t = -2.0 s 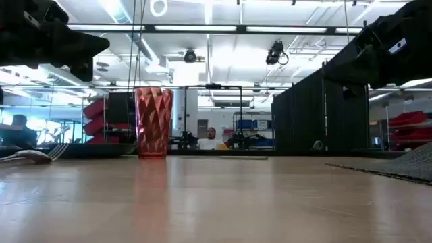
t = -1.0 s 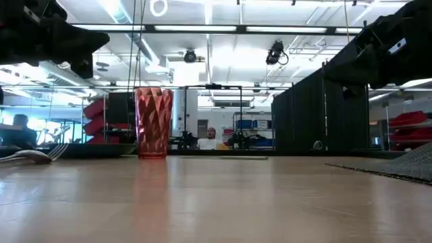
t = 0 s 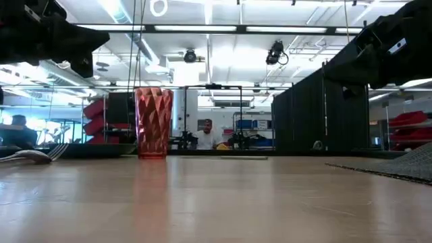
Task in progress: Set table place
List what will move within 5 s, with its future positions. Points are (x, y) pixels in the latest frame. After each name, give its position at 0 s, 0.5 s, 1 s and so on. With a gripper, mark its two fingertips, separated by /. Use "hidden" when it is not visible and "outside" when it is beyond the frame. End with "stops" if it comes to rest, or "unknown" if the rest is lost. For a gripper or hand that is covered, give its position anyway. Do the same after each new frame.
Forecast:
gray woven placemat: (413, 164) (413, 164) (413, 164) (407, 167) (389, 174) (385, 175) (385, 175) (385, 175) (379, 173) (371, 169) (364, 166)
left gripper: (109, 37)/(90, 77) (113, 41)/(89, 80) (122, 47)/(97, 79) (129, 49)/(106, 80) (154, 64)/(125, 89) (181, 80)/(142, 100) (186, 85)/(146, 102) (187, 86)/(146, 102) (190, 81)/(147, 99) (193, 75)/(150, 96) (204, 72)/(156, 94)
right gripper: (324, 73)/(346, 98) (319, 47)/(341, 81) (344, 76)/(363, 85) (402, 153)/(415, 157) (308, 140)/(315, 142) outside outside outside outside outside outside

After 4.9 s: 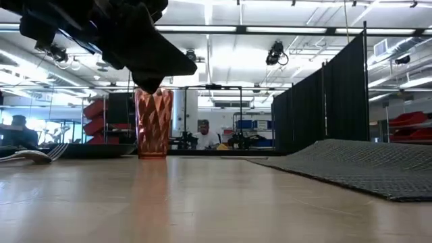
gray woven placemat: (365, 166) (362, 164) (359, 162) (357, 161) (354, 163) (354, 163) (352, 164) (352, 164) (352, 164) (352, 164) (348, 141)
left gripper: (196, 70)/(151, 93) (238, 81)/(175, 97) (280, 93)/(198, 101) (301, 118)/(195, 113) (290, 164)/(152, 137) (290, 151)/(145, 103) (294, 144)/(157, 97) (291, 153)/(159, 126) (290, 164)/(169, 147) (289, 176)/(180, 169) (259, 183)/(201, 179)
right gripper: outside outside outside (419, 111)/(430, 119) (426, 115)/(431, 122) outside outside (423, 150)/(431, 153) (423, 152)/(431, 155) (424, 154)/(431, 157) outside

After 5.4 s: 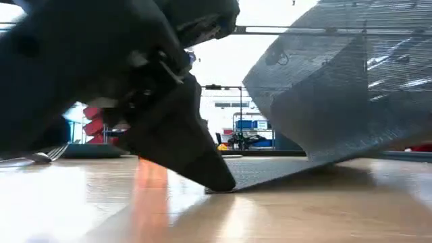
gray woven placemat: (344, 118) (328, 134) (313, 161) (313, 175) (316, 175) (309, 169) (300, 167) (293, 170) (287, 172) (267, 189) (260, 192)
left gripper: (229, 188)/(219, 186) (193, 195)/(185, 198) (176, 199)/(167, 205) (184, 199)/(173, 205) (192, 198)/(180, 204) (197, 197)/(185, 204) (205, 193)/(193, 200) (215, 189)/(205, 193) (225, 185)/(217, 187) (192, 204)/(180, 212) (190, 208)/(175, 219)
right gripper: outside outside outside (409, 95)/(417, 99) (393, 130)/(399, 134) (382, 161)/(394, 162) outside outside outside outside (409, 165)/(421, 175)

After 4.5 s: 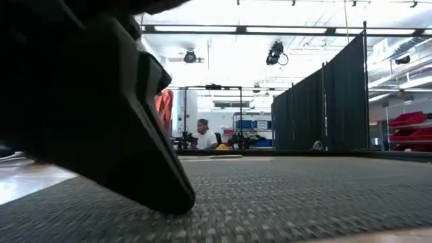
gray woven placemat: (267, 189) (260, 192) (239, 191) (225, 190) (223, 190) stops
left gripper: (192, 204)/(180, 212) (190, 208)/(175, 219) (126, 201)/(110, 212) (81, 179)/(62, 189) (75, 166)/(56, 174) (83, 184)/(67, 194) (84, 154)/(69, 163) (83, 109)/(70, 116) outside outside outside
right gripper: outside (409, 165)/(421, 175) (416, 171)/(427, 179) (418, 163)/(429, 168) (418, 156)/(428, 160) (420, 173)/(430, 176) (414, 152)/(426, 155) (397, 128)/(409, 130) (362, 146)/(376, 149) (361, 146)/(380, 149) (359, 143)/(379, 145)

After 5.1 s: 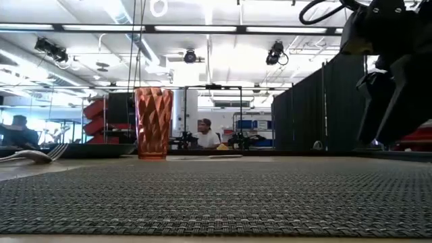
orange cloth napkin: hidden hidden (34, 78) (108, 95) (197, 101) (204, 97) (212, 93) (219, 89) (206, 93) (205, 93) (210, 91)
right gripper: (358, 142)/(378, 144) (363, 142)/(385, 145) (308, 53)/(314, 56) (323, 5)/(329, 8) (296, 30)/(342, 45) (290, 36)/(335, 50) (283, 42)/(328, 56) (339, 35)/(366, 41) (338, 36)/(356, 49) (297, 30)/(288, 63) (286, 23)/(282, 43)

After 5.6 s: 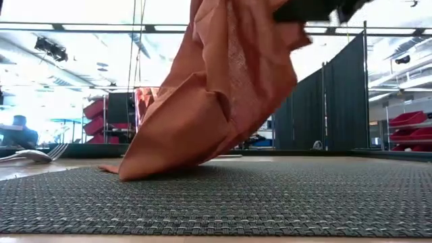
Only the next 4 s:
orange cloth napkin: (215, 90) (228, 83) (209, 101) (199, 140) stops
left gripper: outside outside outside outside (165, 59)/(161, 61) (186, 42)/(180, 46) (207, 25)/(199, 30) (200, 61)/(194, 65) (175, 96)/(170, 99)
right gripper: (273, 15)/(275, 19) outside (337, 4)/(373, 13) (328, 63)/(333, 65) (261, 134)/(267, 143) outside outside (319, 90)/(325, 95) (276, 115)/(281, 125)

